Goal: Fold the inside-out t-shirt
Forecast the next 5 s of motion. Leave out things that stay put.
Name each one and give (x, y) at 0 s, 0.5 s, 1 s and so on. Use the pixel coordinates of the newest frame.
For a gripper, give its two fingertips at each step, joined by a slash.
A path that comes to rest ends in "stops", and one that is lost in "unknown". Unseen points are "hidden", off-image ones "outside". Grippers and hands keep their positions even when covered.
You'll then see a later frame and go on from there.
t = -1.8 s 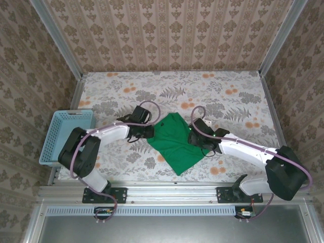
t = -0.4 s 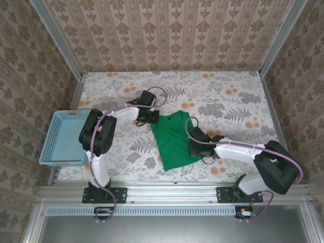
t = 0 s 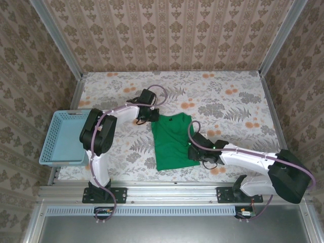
robot's left gripper: (155, 118)/(157, 118) (146, 119)/(154, 118) (147, 124)/(155, 123) (155, 124)/(157, 124) (161, 116)/(161, 116) (156, 122)/(156, 122) (150, 118)/(157, 117) (163, 124)/(169, 123) (159, 119)/(166, 118) (160, 134)/(168, 134) (165, 150)/(172, 151)
robot's right gripper: (191, 153)/(198, 153) (188, 120)/(195, 122) (182, 120)/(190, 122) (184, 121)/(186, 121) (188, 110)/(188, 110) (190, 117)/(191, 117) (189, 117)/(197, 117) (187, 155)/(194, 155) (193, 156)/(199, 156) (182, 118)/(187, 119) (179, 109)/(182, 110)

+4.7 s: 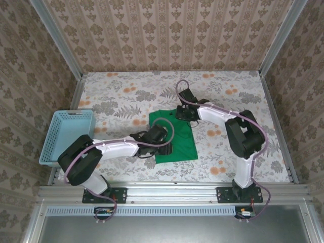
green t-shirt: (173, 136) (174, 136) (174, 135) (174, 136) (172, 138) (170, 140) (169, 131) (169, 82) (177, 107) (182, 122) (183, 119)
robot's left gripper: (162, 148)/(170, 148) (164, 150)/(172, 151) (147, 128)/(157, 125) (149, 125)/(157, 122) (150, 125)/(154, 123) (154, 124)/(155, 124) (154, 110)/(155, 110) (150, 82)/(150, 82) (162, 136)/(163, 136) (169, 110)/(169, 110) (168, 107)/(168, 107)
robot's right gripper: (179, 115)/(183, 116) (178, 109)/(183, 110) (182, 106)/(191, 107) (181, 116)/(191, 117) (181, 117)/(186, 117) (179, 123)/(179, 123) (183, 114)/(183, 114) (186, 84)/(187, 84) (192, 131)/(193, 131) (198, 117)/(199, 117) (198, 113)/(199, 113)

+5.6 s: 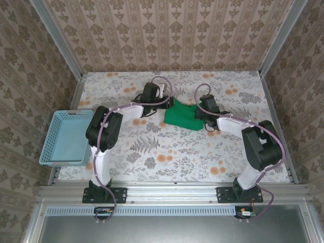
green t-shirt: (184, 115) (184, 115) (185, 116) (185, 117) (185, 117) (164, 111) (147, 105) (139, 101) (120, 93) (109, 89) (105, 89)
robot's left gripper: (169, 101)/(173, 101) (157, 102)/(166, 101) (164, 118)/(169, 118) (157, 117)/(164, 116) (176, 116)/(188, 118) (159, 112)/(172, 115) (142, 103)/(158, 104) (136, 109)/(151, 111) (114, 98)/(130, 98) (103, 95)/(118, 95) (94, 94)/(114, 93)
robot's right gripper: (200, 111)/(202, 111) (202, 107)/(211, 109) (201, 123)/(205, 125) (203, 122)/(210, 125) (208, 115)/(219, 119) (214, 122)/(226, 127) (215, 124)/(228, 129) (216, 126)/(229, 131) (223, 131)/(237, 137) (227, 132)/(242, 139) (225, 121)/(245, 127)

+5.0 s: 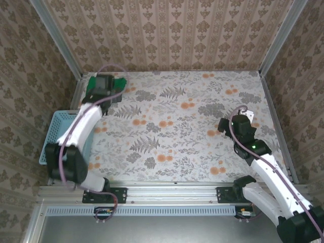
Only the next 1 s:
robot's left gripper: (95, 94)/(114, 93) (92, 118)/(110, 115) (96, 113)/(114, 113)
robot's right gripper: (225, 121)/(245, 127) (222, 118)/(241, 120) (221, 112)/(239, 113)

